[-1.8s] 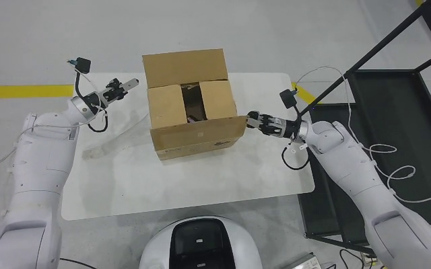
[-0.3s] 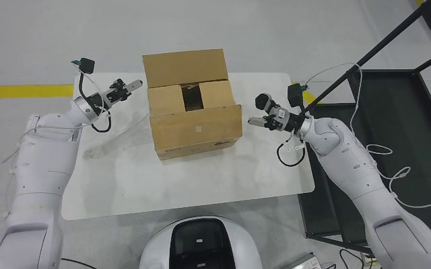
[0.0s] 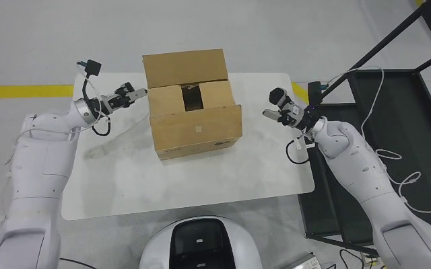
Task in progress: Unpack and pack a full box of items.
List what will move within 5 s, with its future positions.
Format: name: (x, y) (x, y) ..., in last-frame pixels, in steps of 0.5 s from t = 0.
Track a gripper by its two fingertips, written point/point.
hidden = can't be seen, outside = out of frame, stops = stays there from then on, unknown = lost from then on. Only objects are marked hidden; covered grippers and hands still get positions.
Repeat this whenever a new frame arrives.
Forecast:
robot's left gripper: (138, 89)/(146, 93) (149, 109)/(151, 121) (142, 108)/(143, 123) (139, 90)/(145, 95) (138, 76)/(152, 78) (145, 68)/(156, 69) (144, 73)/(150, 74) (160, 95)/(158, 106) (149, 103)/(159, 129) (149, 99)/(165, 130) (159, 111)/(173, 140)
robot's right gripper: (264, 115)/(270, 91) (283, 115)/(290, 92) (282, 120)/(289, 95) stops

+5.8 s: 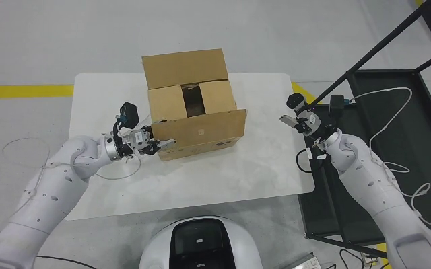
brown cardboard box: (193, 109) (192, 112) (190, 123) (189, 128) (189, 128) (190, 128) (193, 128) stops
clear tape strip: (118, 141) (118, 143) (119, 150) stops
robot's left gripper: (169, 124)/(176, 145) (177, 144)/(177, 144) (182, 174)/(182, 175) (169, 157)/(169, 171) (118, 105)/(126, 134) (127, 97)/(139, 110) (142, 85)/(152, 92) (150, 83)/(159, 93) (150, 83)/(159, 93) (150, 83)/(159, 92) (148, 82)/(165, 95)
robot's right gripper: (282, 120)/(289, 95) (282, 120)/(289, 95) (282, 120)/(289, 95) (282, 120)/(289, 95) (279, 122)/(287, 98) (273, 133)/(281, 110) (268, 151)/(275, 129) (267, 154)/(274, 132) stops

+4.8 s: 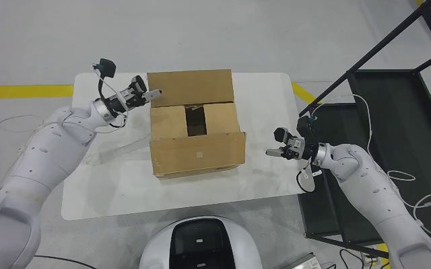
brown cardboard box: (196, 126) (196, 126) (200, 132) (202, 135) stops
robot's left gripper: (147, 81)/(161, 93) (145, 84)/(166, 94) (159, 78)/(174, 94) (169, 91)/(179, 115) (163, 107)/(170, 130) (143, 94)/(151, 112) (128, 92)/(140, 106) (120, 91)/(136, 102) stops
robot's right gripper: (267, 154)/(274, 132) (267, 154)/(274, 132) (267, 154)/(274, 132) (267, 154)/(274, 132) (266, 154)/(273, 132) (263, 141)/(266, 121) (263, 126)/(258, 123) (258, 119)/(253, 125) (248, 112)/(244, 123) (242, 114)/(239, 128) (236, 118)/(237, 133)

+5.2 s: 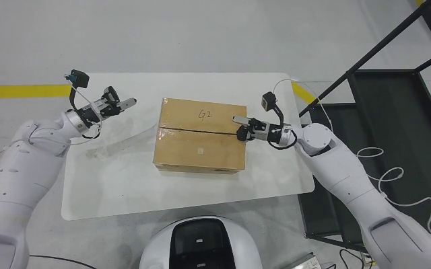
clear tape strip: (122, 144) (122, 144) (122, 144) (122, 144) (122, 144) (122, 144) (122, 144) (122, 144) (121, 142) (120, 141) (121, 133)
robot's left gripper: (120, 91)/(136, 102) (125, 103)/(140, 111) (125, 123)/(138, 117) (126, 123)/(138, 118) (127, 144)/(134, 131) (129, 151)/(133, 137) (137, 156)/(130, 136) (138, 156)/(123, 135) (138, 153)/(123, 131) (132, 140)/(126, 132) (126, 124)/(126, 124)

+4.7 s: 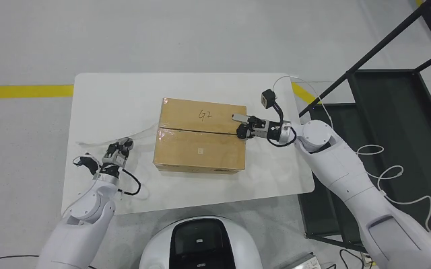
clear tape strip: (119, 140) (122, 129) (124, 119) (125, 113) (127, 112) (141, 113) (155, 115) (166, 121) (171, 125) (172, 126) (175, 126)
robot's left gripper: (126, 136)/(126, 136) (130, 117)/(129, 116) (146, 114)/(146, 113) (142, 110)/(142, 110) (123, 106)/(123, 106) (132, 107)/(132, 107) (161, 110)/(161, 109) (180, 120)/(180, 120) (176, 127)/(187, 117) (179, 128)/(195, 113) (189, 125)/(208, 114)
robot's right gripper: (234, 115)/(237, 130) (234, 115)/(237, 130) (234, 115)/(237, 130) (234, 115)/(237, 130) (233, 114)/(237, 130) (235, 113)/(239, 129) (233, 115)/(237, 130) (232, 116)/(236, 132) (255, 100)/(247, 117) (298, 99)/(276, 116) (314, 106)/(291, 121)

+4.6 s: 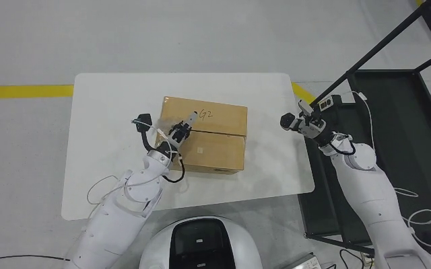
brown cardboard box: (201, 135) (202, 135) (204, 135) (205, 135) (205, 135) (205, 135) (205, 135) (205, 135) (208, 136) stops
clear tape strip: (172, 126) (176, 126) (179, 127) (180, 127) (176, 125) (176, 122) (176, 120) (176, 118) (179, 118) stops
robot's left gripper: (181, 128)/(196, 113) (194, 126)/(214, 118) (202, 133)/(227, 137) (208, 139)/(232, 147) (187, 127)/(206, 124) (190, 127)/(210, 126) (151, 122)/(159, 108) (143, 126)/(144, 104) (157, 123)/(156, 99) (165, 112)/(163, 90) (172, 109)/(174, 91)
robot's right gripper: (303, 100)/(281, 116) (314, 107)/(290, 123) (310, 108)/(286, 123) (311, 107)/(287, 122) (308, 105)/(284, 120) (305, 105)/(282, 121) (303, 106)/(280, 121) (299, 106)/(279, 121) stops

